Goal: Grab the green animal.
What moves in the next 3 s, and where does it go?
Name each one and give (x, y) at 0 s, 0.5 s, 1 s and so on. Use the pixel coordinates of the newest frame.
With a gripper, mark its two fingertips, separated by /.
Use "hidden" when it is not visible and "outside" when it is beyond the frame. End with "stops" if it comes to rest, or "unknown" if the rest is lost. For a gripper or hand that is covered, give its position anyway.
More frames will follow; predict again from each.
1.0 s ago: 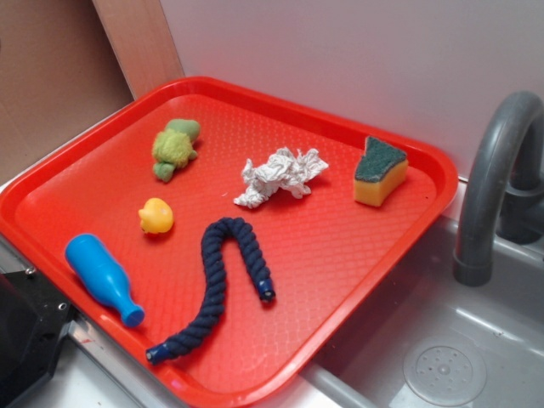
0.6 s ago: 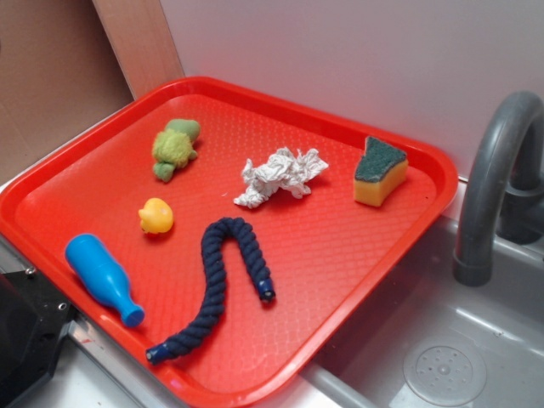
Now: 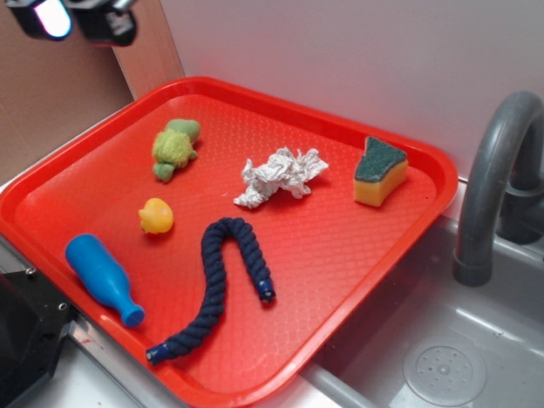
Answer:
green plush turtle: (175, 148) (175, 148) (175, 148) (179, 147) (183, 146) (178, 120) (164, 65)
robot's right gripper: (57, 24)/(108, 26) (93, 55)/(150, 57) (128, 110)/(185, 117) (153, 132)/(209, 138) (171, 142)/(208, 145) (168, 127)/(197, 134) (155, 53)/(180, 67)

